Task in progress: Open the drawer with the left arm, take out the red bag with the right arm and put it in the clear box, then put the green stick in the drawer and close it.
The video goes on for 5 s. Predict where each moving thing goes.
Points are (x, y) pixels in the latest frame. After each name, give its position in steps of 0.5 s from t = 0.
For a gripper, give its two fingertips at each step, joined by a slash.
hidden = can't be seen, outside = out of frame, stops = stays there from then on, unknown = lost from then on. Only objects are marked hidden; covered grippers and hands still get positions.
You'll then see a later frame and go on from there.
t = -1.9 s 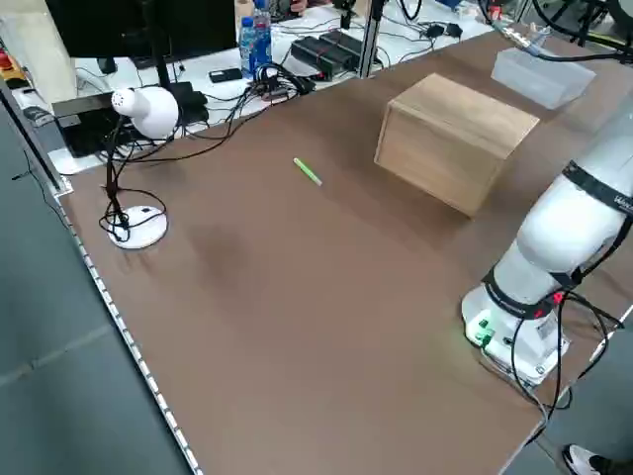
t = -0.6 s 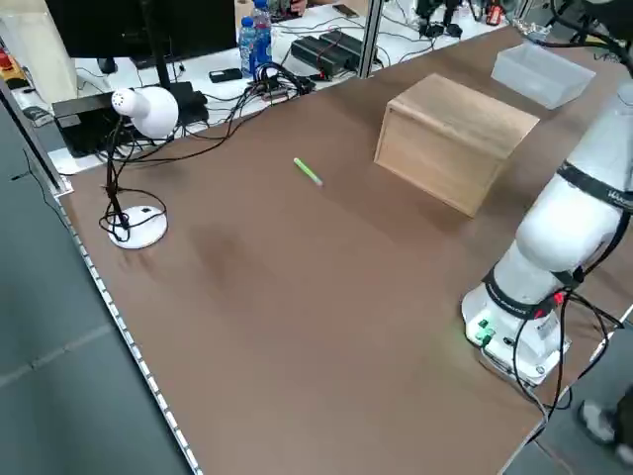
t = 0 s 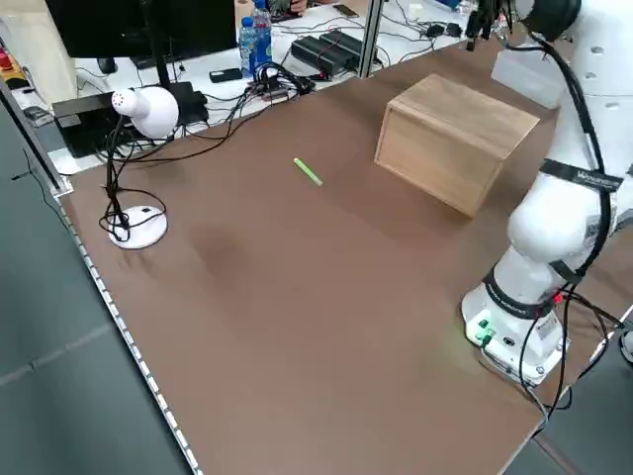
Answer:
left gripper: (470, 50)/(486, 40) (477, 74)/(486, 68) (483, 93)/(487, 91) (484, 94)/(488, 92) (484, 96)/(488, 94) (487, 95)/(491, 93) (492, 93)/(496, 91) (495, 87)/(499, 85) (493, 78)/(497, 75) (491, 68)/(496, 65) (442, 53)/(451, 49)

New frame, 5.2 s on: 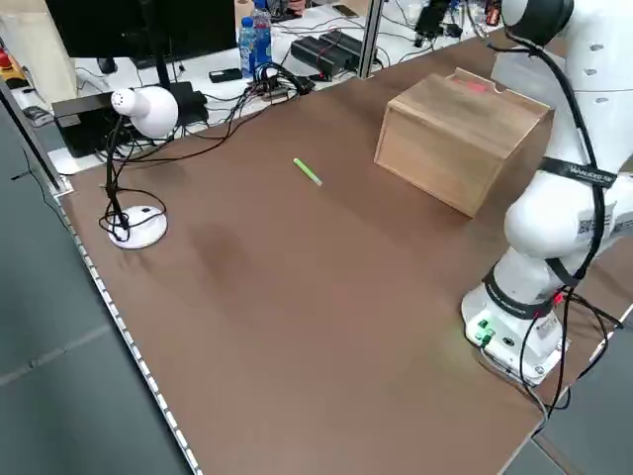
red bag: (476, 88) (476, 88) (476, 88) (476, 88) (476, 88) (476, 88) (477, 87) (486, 70) (501, 43) (519, 34) (535, 41)
green stick: (308, 171) (308, 171) (308, 171) (308, 171) (308, 167) (313, 144) (318, 121) (334, 89) (357, 50) (400, 36) (450, 41)
left gripper: (417, 47)/(429, 42) (353, 80)/(369, 71) (320, 115)/(338, 104) (308, 152)/(327, 141) (300, 176)/(319, 165) (307, 150)/(321, 142) (314, 124)/(323, 118) (330, 91)/(338, 86) (354, 52)/(361, 48) (396, 39)/(404, 34) (448, 44)/(454, 39)
right gripper: outside (469, 73)/(500, 84) (467, 75)/(497, 87) (464, 78)/(494, 91) (461, 80)/(491, 95) (461, 82)/(492, 95) (462, 83)/(493, 96) (474, 65)/(499, 75) (494, 35)/(507, 40) (514, 25)/(522, 28) (531, 33)/(538, 36)

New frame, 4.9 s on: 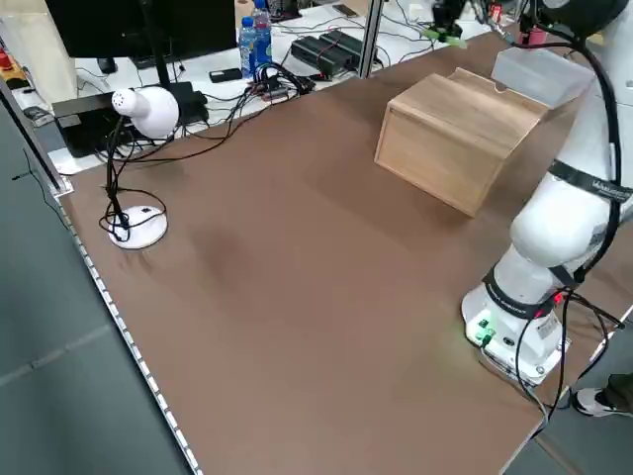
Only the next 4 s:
red bag: (534, 38) (540, 53) (542, 64) (540, 73) (538, 81) stops
green stick: (444, 39) (474, 49) hidden hidden hidden hidden hidden hidden hidden
left gripper: (441, 42)/(448, 37) (474, 53)/(480, 48) (482, 59)/(490, 52) (473, 61)/(485, 52) (465, 63)/(480, 52) (432, 43)/(449, 35) (400, 27)/(421, 22) (380, 25)/(404, 18) (359, 23)/(388, 14)
right gripper: (529, 29)/(537, 32) (536, 48)/(543, 51) (531, 63)/(537, 66) (517, 74)/(522, 76) (503, 85)/(507, 86) (497, 90)/(502, 91) (498, 84)/(503, 85) (499, 74)/(505, 76) (500, 64)/(506, 66)

